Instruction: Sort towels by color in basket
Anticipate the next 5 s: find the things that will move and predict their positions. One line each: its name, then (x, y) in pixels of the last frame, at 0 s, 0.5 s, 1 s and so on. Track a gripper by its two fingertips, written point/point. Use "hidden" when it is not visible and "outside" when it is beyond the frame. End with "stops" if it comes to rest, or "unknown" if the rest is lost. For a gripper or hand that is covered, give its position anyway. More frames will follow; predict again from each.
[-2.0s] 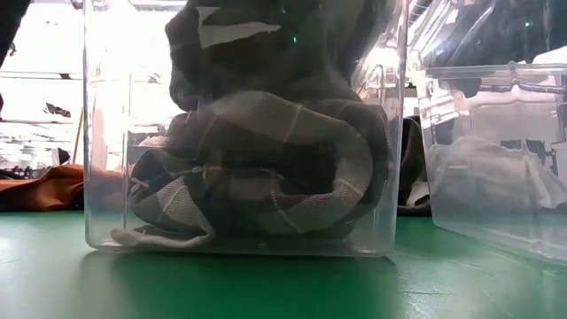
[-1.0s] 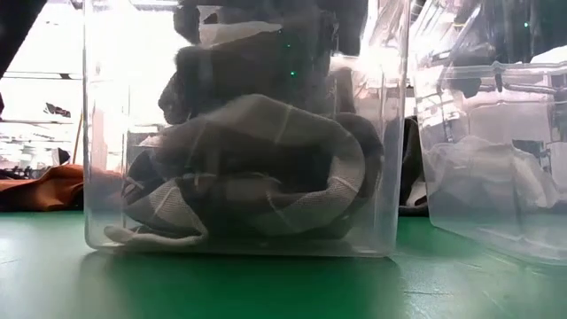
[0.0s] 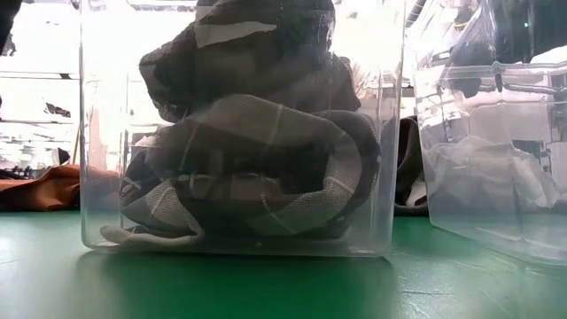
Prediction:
clear plastic bin of dark towels: (240, 115) (239, 115) (221, 115) (221, 115) (193, 115) (179, 115) (175, 115) stops
dark gray terry towel: (244, 58) (248, 58) (226, 53) (226, 53) (201, 52) (188, 51) (183, 50) stops
black and white plaid towel: (242, 171) (242, 171) (221, 171) (221, 171) (190, 171) (174, 171) (169, 172) stops
robot gripper: outside outside outside outside (239, 89)/(257, 89) (240, 91)/(258, 91) (242, 95)/(260, 95) (242, 97)/(263, 97) (236, 94)/(269, 94) (228, 58)/(270, 58) outside

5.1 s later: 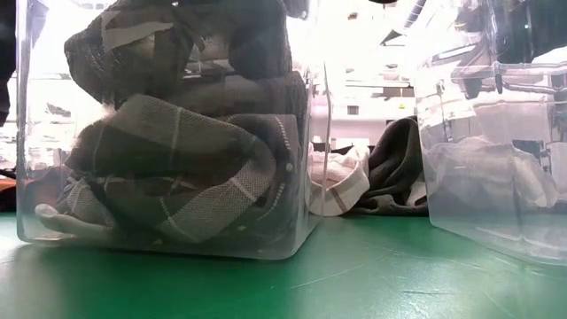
clear plastic bin of dark towels: (171, 115) (226, 115) (281, 115) (299, 115) (293, 115) (288, 115) stops
dark gray terry towel: (179, 50) (234, 50) (290, 51) (305, 40) (293, 20) (283, 4) stops
black and white plaid towel: (165, 172) (225, 172) (286, 173) (310, 169) (310, 164) stops

